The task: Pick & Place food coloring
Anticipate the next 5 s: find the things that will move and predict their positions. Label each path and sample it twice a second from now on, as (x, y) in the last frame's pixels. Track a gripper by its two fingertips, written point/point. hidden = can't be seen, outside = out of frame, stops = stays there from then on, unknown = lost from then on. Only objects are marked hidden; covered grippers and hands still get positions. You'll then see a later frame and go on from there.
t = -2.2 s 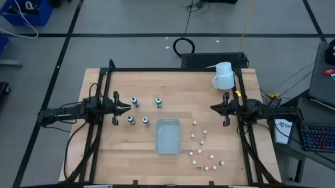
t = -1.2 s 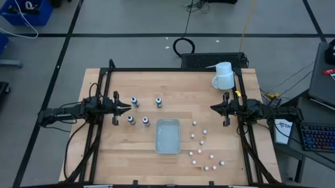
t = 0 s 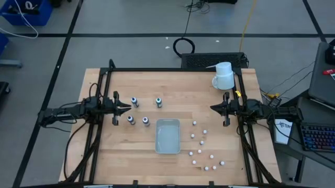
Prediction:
robot's right gripper: (211, 106)/(211, 106) (211, 106)/(211, 106) (213, 104)/(213, 104) (200, 107)/(200, 107) (196, 121)/(197, 115) (193, 125)/(194, 119) stops

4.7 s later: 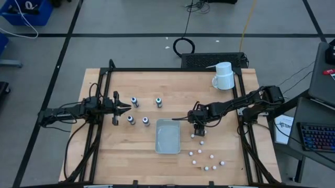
robot's right gripper: (193, 125)/(194, 120) (193, 125)/(194, 120) (193, 125)/(194, 121) (193, 124)/(193, 122) (193, 125)/(194, 121) (194, 125)/(194, 121) (194, 124)/(194, 122) (189, 122)/(189, 120) (175, 119)/(175, 117) (169, 129)/(168, 127) (169, 131)/(169, 130)

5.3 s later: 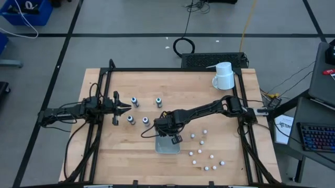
robot's right gripper: (169, 131)/(168, 130) (169, 133)/(168, 128) (172, 129)/(171, 124) (191, 133)/(191, 128) (196, 134)/(196, 129) (194, 137)/(194, 132) (192, 137)/(192, 133) stops

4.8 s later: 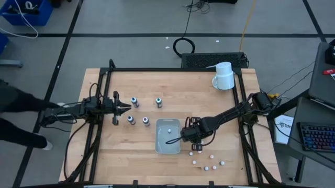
robot's right gripper: (192, 138)/(192, 134) (192, 138)/(192, 134) (193, 139)/(193, 136) (192, 139)/(192, 135) (191, 140)/(192, 134) (191, 139)/(191, 134) (191, 140)/(191, 136) (190, 140)/(190, 136) (191, 139)/(191, 137) (189, 136)/(189, 134) (175, 131)/(175, 129)

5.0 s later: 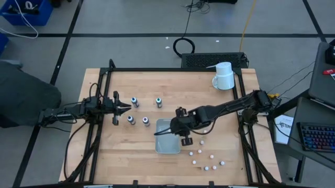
robot's right gripper: (175, 131)/(175, 129) (169, 135)/(169, 133) (170, 139)/(169, 137) (173, 138)/(172, 136) (171, 140)/(170, 138) (173, 140)/(172, 138) (173, 141)/(172, 138) (172, 142)/(171, 138) (175, 139)/(173, 135) (197, 131)/(197, 126) (206, 129)/(207, 124)

